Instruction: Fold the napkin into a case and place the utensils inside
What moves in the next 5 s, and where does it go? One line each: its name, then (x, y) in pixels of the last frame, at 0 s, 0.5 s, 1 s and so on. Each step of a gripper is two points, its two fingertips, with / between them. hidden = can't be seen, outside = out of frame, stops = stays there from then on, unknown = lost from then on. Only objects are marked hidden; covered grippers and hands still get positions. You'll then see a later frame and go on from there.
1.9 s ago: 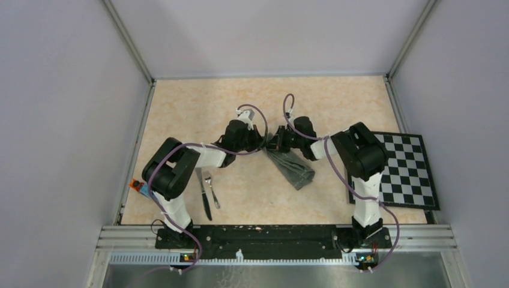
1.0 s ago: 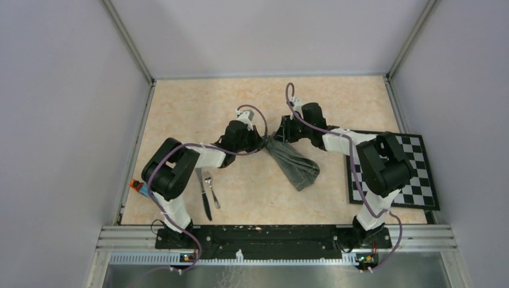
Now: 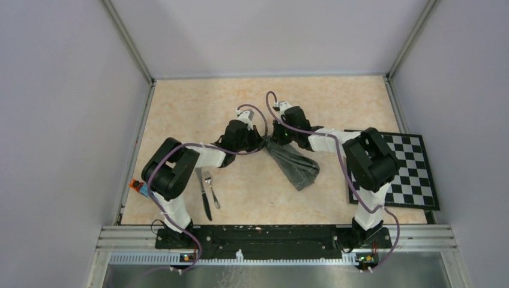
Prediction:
robot's right gripper: (272, 140)/(272, 139) (271, 141)/(271, 141) (264, 149)/(264, 149) (263, 148)/(263, 148) (266, 144)/(266, 144) (271, 145)/(274, 145) (279, 140)/(280, 141) (270, 147)/(270, 147) stops

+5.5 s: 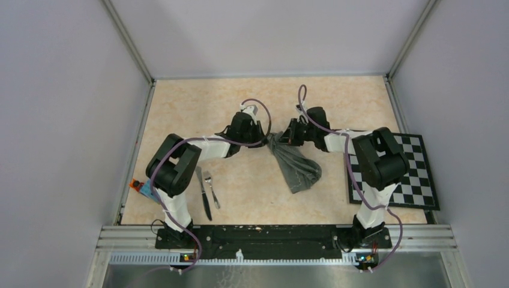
robot's left gripper: (265, 142)/(268, 142) (264, 142)/(269, 142) (268, 144)/(272, 143) (270, 139)/(275, 139) (275, 137)/(278, 137) (270, 135)/(270, 135) (273, 140)/(273, 140) stops
robot's right gripper: (277, 142)/(277, 142) (277, 141)/(277, 141) (274, 145)/(274, 145) (274, 145)/(274, 145) (274, 144)/(274, 144) (274, 144)/(274, 144) (274, 144)/(274, 144) (274, 144)/(274, 145) (282, 143)/(293, 139) (290, 164)/(298, 157) (291, 165)/(296, 160)

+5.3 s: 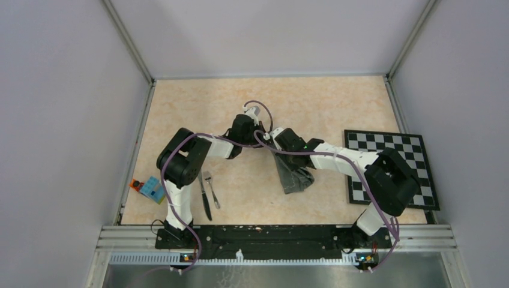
dark gray cloth napkin: (291, 165) (289, 168) (285, 170) (283, 170) (283, 170) (282, 171) stops
robot's left gripper: (273, 141)/(273, 141) (260, 150)/(267, 149) (253, 175)/(263, 170) (276, 185)/(279, 183) (276, 184)/(279, 182) (277, 184)/(279, 183) (279, 184)/(279, 184) (280, 184)/(280, 184) (275, 186)/(277, 185) (258, 155)/(258, 155) (266, 153)/(266, 153)
robot's right gripper: (292, 164)/(292, 163) (289, 164)/(289, 164) (287, 166)/(287, 166) (286, 171)/(288, 169) (283, 174)/(291, 168) (286, 172)/(286, 172) (280, 177)/(280, 177) stops

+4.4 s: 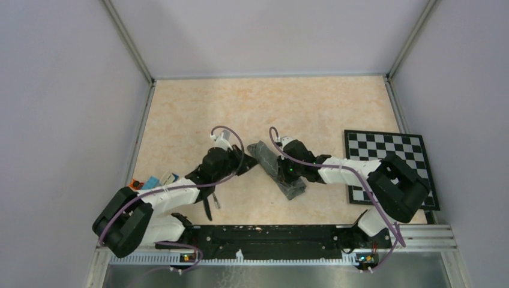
robot's left gripper: (259, 160)/(259, 160) (266, 152)/(266, 152) (263, 156)/(263, 156) (262, 156)/(262, 156) (261, 156)/(261, 156) (261, 155)/(261, 155) (263, 152)/(266, 151) (247, 142)/(250, 141) (246, 151)/(251, 150) (250, 152)/(253, 152) (251, 152)/(251, 152)
robot's right gripper: (278, 178)/(278, 178) (278, 178)/(278, 178) (277, 178)/(277, 178) (265, 155)/(268, 154) (274, 181)/(278, 181) (283, 186)/(286, 186) (278, 167)/(283, 166) (264, 154)/(264, 154) (258, 152)/(258, 152) stops

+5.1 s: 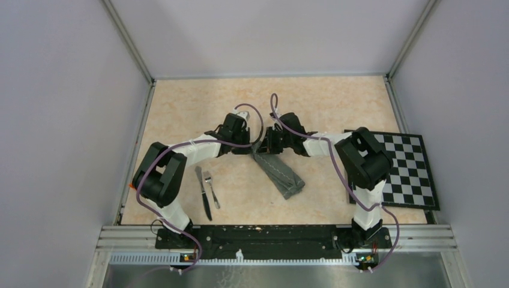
dark gray cloth napkin: (278, 171) (278, 171) (278, 170) (280, 172) (278, 170) (277, 171) (273, 171) (255, 182) (261, 178) (271, 173) (272, 173)
robot's left gripper: (251, 151)/(251, 151) (251, 151)/(251, 151) (253, 151)/(253, 151) (255, 152)/(255, 152) (247, 147)/(256, 146) (225, 152)/(235, 149) (221, 155)/(231, 153) (218, 157)/(229, 154) (217, 156)/(228, 153) (233, 155)/(241, 153) (260, 153)/(264, 152)
robot's right gripper: (256, 152)/(257, 152) (255, 149)/(256, 149) (255, 154)/(255, 154) (257, 155)/(257, 155) (265, 166)/(276, 158) (269, 178)/(279, 167) (275, 171)/(275, 171) (253, 179)/(253, 179) (262, 176)/(262, 176) (284, 157)/(291, 158) (279, 195)/(283, 194)

